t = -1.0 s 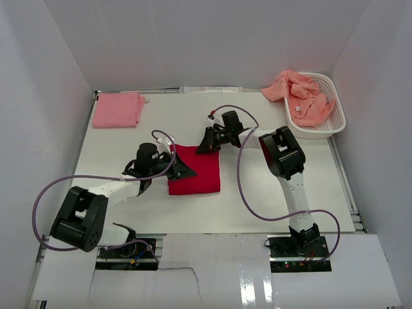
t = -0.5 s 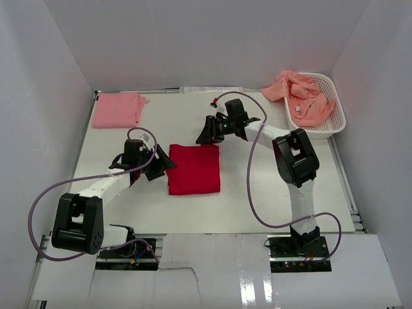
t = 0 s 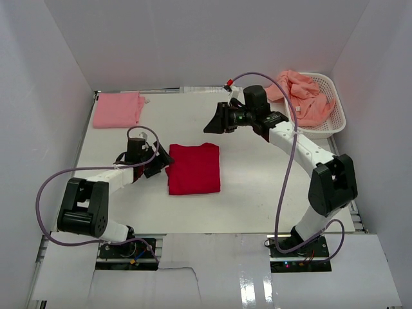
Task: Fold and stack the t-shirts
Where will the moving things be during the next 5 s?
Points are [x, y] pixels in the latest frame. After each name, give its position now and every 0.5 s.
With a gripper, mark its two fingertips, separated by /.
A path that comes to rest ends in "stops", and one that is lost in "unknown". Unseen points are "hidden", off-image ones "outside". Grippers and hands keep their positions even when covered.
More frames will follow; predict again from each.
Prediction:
folded red t-shirt: [194, 169] [194, 169] [196, 169] [189, 159] [178, 132] [154, 114] [142, 112] [131, 111] [123, 110] stops
robot's left gripper: [160, 170]/[174, 161] [171, 163]/[178, 158] [178, 161]/[178, 161] [174, 147]/[174, 147] [166, 116]/[167, 116] [145, 98]/[145, 98] [126, 89]/[126, 89] [111, 90]/[111, 89] [103, 102]/[103, 102] [94, 101]/[103, 91] [90, 86]/[107, 73]
robot's right gripper: [204, 130]/[208, 129] [212, 142]/[217, 141] [219, 141]/[224, 140] [224, 148]/[228, 147] [227, 154]/[231, 152] [229, 160]/[233, 159] [230, 165]/[235, 164] [231, 170]/[235, 170] [231, 171]/[235, 170] [231, 173]/[235, 172] [233, 170]/[237, 169]

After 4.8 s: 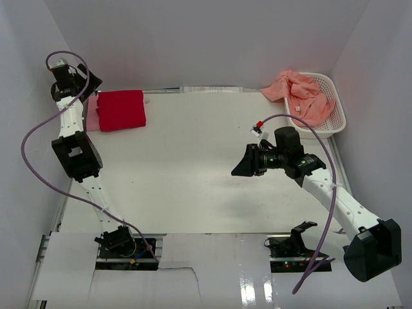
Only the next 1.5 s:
robot's left gripper: [89, 93]/[101, 80] [91, 102]/[110, 90] [116, 149]/[134, 141] [118, 152]/[136, 144]

